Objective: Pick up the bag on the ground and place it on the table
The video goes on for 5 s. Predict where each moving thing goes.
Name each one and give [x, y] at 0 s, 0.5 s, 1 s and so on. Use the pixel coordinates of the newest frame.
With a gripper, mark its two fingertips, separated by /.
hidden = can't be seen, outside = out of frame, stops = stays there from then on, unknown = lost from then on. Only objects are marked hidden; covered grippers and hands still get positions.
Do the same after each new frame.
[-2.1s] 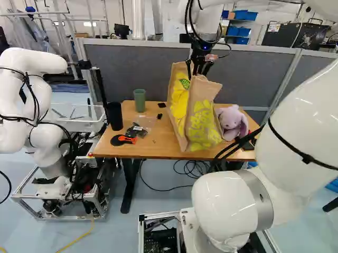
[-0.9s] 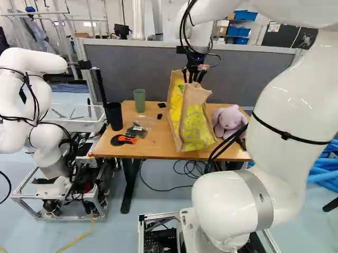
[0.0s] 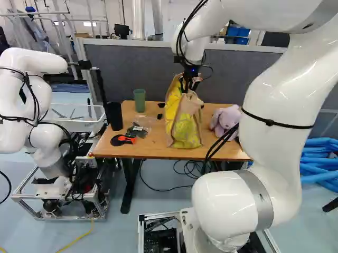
brown and yellow shopping bag: [183, 115] [183, 115] [183, 113] [183, 113] [183, 113] [183, 113] [183, 113] [183, 111] [182, 109] [182, 106] [182, 99]
robot's right gripper: [185, 102]/[186, 102] [185, 102]/[186, 102] [178, 101]/[193, 101] [175, 98]/[197, 99] [176, 93]/[198, 93] [177, 88]/[200, 89] [178, 85]/[203, 86] [179, 81]/[206, 82] stops

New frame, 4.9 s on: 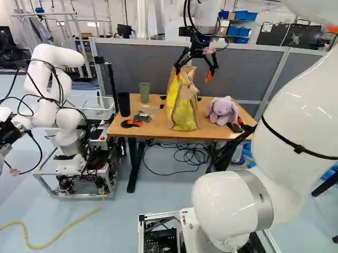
brown and yellow shopping bag: [182, 100] [182, 94] [181, 89] [180, 84] stops
robot's right gripper: [180, 80]/[206, 81] [180, 80]/[206, 81] [180, 80]/[206, 81] [180, 80]/[206, 81] [180, 80]/[206, 81] [179, 81]/[205, 82] [178, 83]/[204, 84] [177, 87]/[201, 88] [175, 91]/[198, 92] [174, 97]/[196, 98] [173, 102]/[195, 102]

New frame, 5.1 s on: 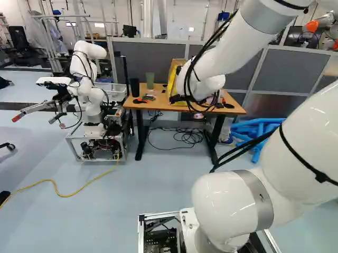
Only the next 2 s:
robot's right gripper: [173, 103]/[195, 103] [173, 107]/[195, 107] [174, 110]/[196, 110] [174, 112]/[197, 112] [175, 113]/[198, 113]

